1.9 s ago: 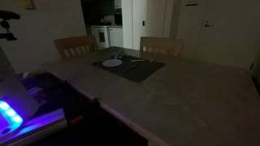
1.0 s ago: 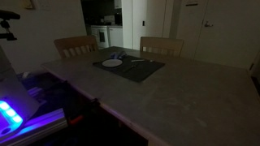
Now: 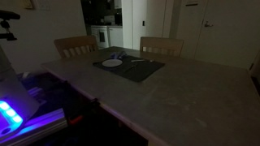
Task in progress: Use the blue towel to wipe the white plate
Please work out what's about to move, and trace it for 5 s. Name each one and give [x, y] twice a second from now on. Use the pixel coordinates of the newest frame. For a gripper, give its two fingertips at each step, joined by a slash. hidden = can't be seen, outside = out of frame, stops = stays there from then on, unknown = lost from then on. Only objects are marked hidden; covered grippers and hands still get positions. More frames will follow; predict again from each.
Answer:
gripper: [109, 9]/[95, 10] [115, 14]/[101, 14] [119, 17]/[105, 17] [118, 17]/[104, 17] [123, 24]/[110, 24] [126, 34]/[114, 33] [124, 42]/[114, 40] [124, 44]/[114, 42] [122, 50]/[112, 48] [121, 55]/[112, 53] [122, 56]/[113, 54]

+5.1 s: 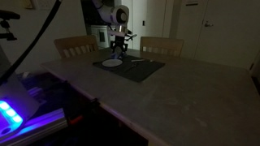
blue towel: [118, 55] [119, 55] [119, 55] [120, 54] [120, 54] [119, 52] [115, 52] [110, 54] [113, 56] [116, 57] [117, 59]
gripper: [122, 56]/[113, 54] [119, 56]/[116, 55] [118, 55]/[118, 55] [119, 54]/[118, 53] [119, 53]/[118, 53] [118, 51]/[117, 51] [114, 50]/[114, 50] [109, 51]/[108, 51] [112, 54]/[111, 53] [116, 57]/[115, 56] [117, 60]/[116, 60]

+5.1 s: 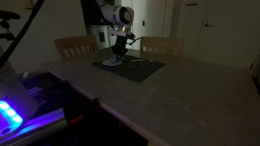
blue towel: [117, 59] [113, 59] [110, 60] [108, 60] [107, 60] [109, 60] [111, 59] [109, 60] [110, 60] [113, 60] [115, 60]
gripper: [117, 60]/[116, 60] [112, 60]/[111, 59] [108, 59]/[107, 58] [105, 60]/[105, 59] [108, 62]/[108, 62] [113, 62]/[113, 62] [111, 59]/[111, 59] [107, 62]/[107, 62] [112, 63]/[112, 63] [115, 62]/[115, 62] [115, 62]/[115, 61]

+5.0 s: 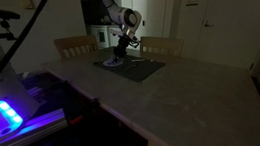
blue towel: [115, 60] [111, 60] [107, 60] [110, 61] [114, 62] [118, 59] [123, 55] stops
gripper: [115, 62]/[115, 61] [112, 61]/[111, 61] [109, 63]/[108, 62] [111, 63]/[111, 63] [115, 63]/[115, 63] [120, 60]/[120, 60] [123, 55]/[123, 55] [124, 57]/[124, 57] [124, 56]/[123, 56] [124, 52]/[119, 51] [125, 46]/[118, 44]

